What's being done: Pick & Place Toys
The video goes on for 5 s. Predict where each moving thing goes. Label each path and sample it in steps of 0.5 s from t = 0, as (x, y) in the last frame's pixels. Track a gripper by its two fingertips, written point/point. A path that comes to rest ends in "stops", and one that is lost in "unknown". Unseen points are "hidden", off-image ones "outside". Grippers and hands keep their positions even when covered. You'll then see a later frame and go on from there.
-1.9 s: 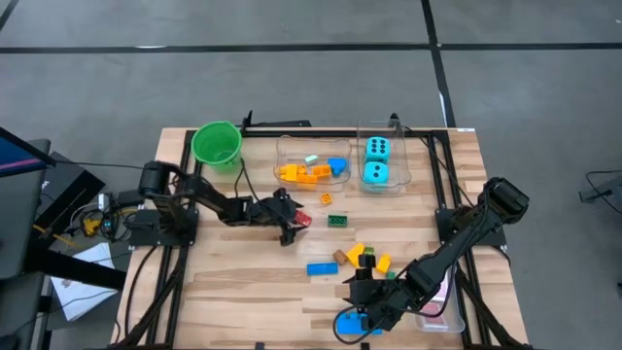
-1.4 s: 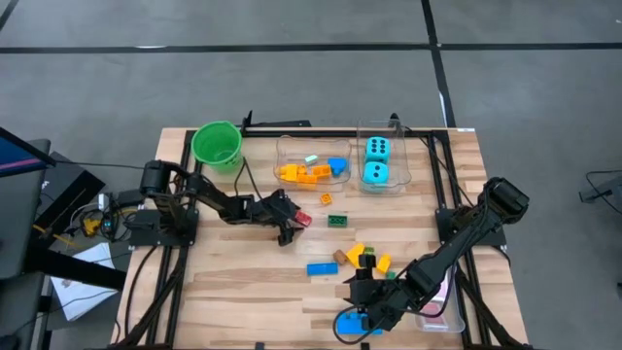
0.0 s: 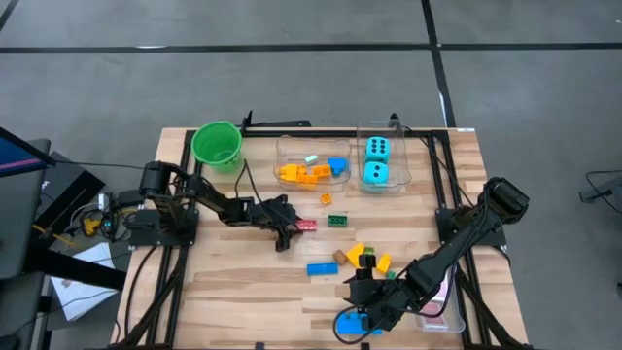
red toy brick: (306, 225) (306, 225) (310, 211) (307, 192) (299, 175) (290, 159) (299, 168) stops
robot's left gripper: (301, 223)/(302, 235) (301, 223)/(302, 232) (306, 220)/(307, 228) (293, 168)/(299, 174) (284, 159)/(291, 163) (285, 160)/(292, 164) (285, 159)/(293, 165) (292, 161)/(299, 168) (299, 169)/(304, 178) (305, 185)/(308, 196) (303, 227)/(302, 246)
robot's right gripper: (345, 298)/(344, 284) (345, 298)/(344, 284) (345, 298)/(344, 284) (344, 299)/(344, 284) (344, 297)/(343, 283) (344, 297)/(343, 283) (344, 297)/(343, 283) (343, 295)/(343, 280) (334, 286)/(335, 272) (334, 286)/(335, 272) (340, 286)/(341, 272)

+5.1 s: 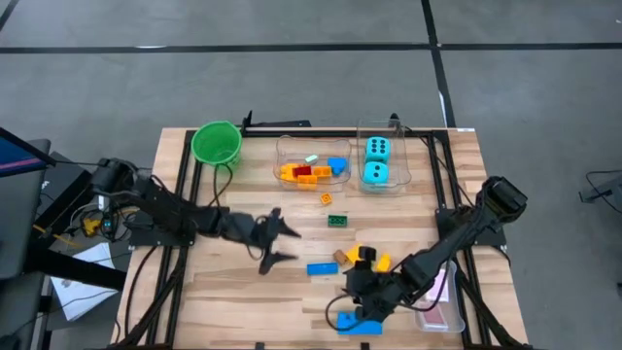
narrow blue toy brick: (322, 268) (322, 268) (322, 268) (322, 268) (322, 268) (322, 268) (322, 268) (321, 262) (319, 247) (312, 202) (314, 180)
robot's left gripper: (302, 238)/(299, 258) (308, 255)/(306, 276) (316, 256)/(314, 277) (318, 259)/(317, 280) (315, 259)/(314, 280) (314, 261)/(312, 279) (313, 262)/(312, 276) (314, 265)/(313, 274) (310, 246)/(312, 255) (302, 198)/(307, 205) (306, 172)/(311, 179)

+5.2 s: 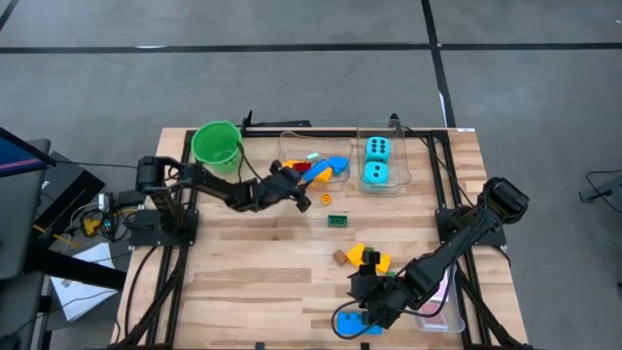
robot's left gripper: (307, 173)/(312, 180) (309, 171)/(314, 178) (304, 159)/(313, 167) (298, 161)/(303, 166) (303, 168)/(303, 168) (304, 168)/(304, 168) (305, 163)/(305, 163) (314, 211)/(315, 212) (311, 220)/(317, 232) (327, 201)/(333, 205) (327, 199)/(327, 200)

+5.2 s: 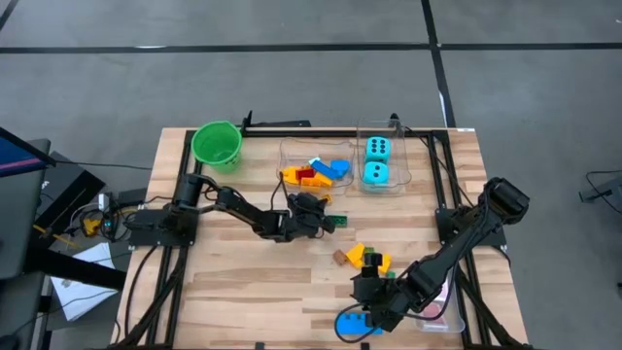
small orange toy brick: (326, 199) (326, 199) (326, 199) hidden hidden hidden hidden hidden (290, 234) stops
robot's left gripper: (327, 199)/(327, 199) (326, 197)/(326, 197) (331, 196)/(331, 196) (328, 196)/(328, 196) (327, 197)/(327, 197) (327, 206)/(327, 206) (320, 222)/(320, 222) (300, 234)/(300, 234) (285, 228)/(285, 228) (287, 226)/(289, 244) (292, 224)/(296, 247)

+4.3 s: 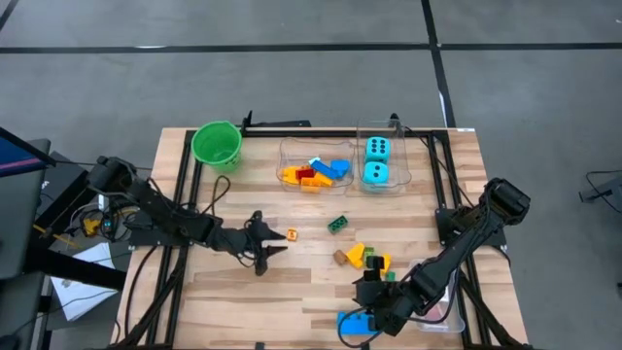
small orange toy brick: (292, 234) (292, 234) (292, 234) (292, 234) (292, 234) (292, 234) (293, 240) (293, 240) (293, 240) (293, 237) (293, 220)
robot's left gripper: (287, 238)/(288, 246) (288, 219)/(292, 243) (293, 223)/(298, 247) (295, 220)/(301, 242) (294, 224)/(299, 246) (291, 231)/(295, 250) (288, 238)/(290, 257) (288, 235)/(291, 254) (291, 231)/(297, 250) (290, 232)/(295, 242) (291, 231)/(294, 238)

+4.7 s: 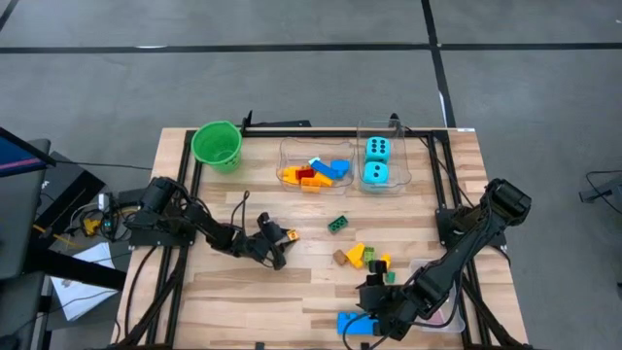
small orange toy brick: (293, 235) (293, 210) (293, 185) (293, 165) (291, 163) (291, 164) (292, 168) stops
robot's left gripper: (291, 232)/(294, 240) (292, 222)/(296, 230) (288, 182)/(293, 188) (293, 162)/(300, 167) (289, 162)/(296, 166) (289, 164)/(295, 168) (288, 163)/(296, 169) (288, 161)/(300, 170) (300, 190)/(306, 205) (302, 203)/(306, 220) (302, 203)/(306, 220)
robot's right gripper: (357, 304)/(357, 289) (357, 304)/(356, 289) (355, 300)/(354, 285) (354, 299)/(354, 285) (354, 299)/(354, 285) (354, 298)/(353, 284) (354, 298)/(353, 284) (354, 298)/(353, 284) (357, 277)/(360, 263) (363, 264)/(372, 249) (366, 254)/(376, 241)

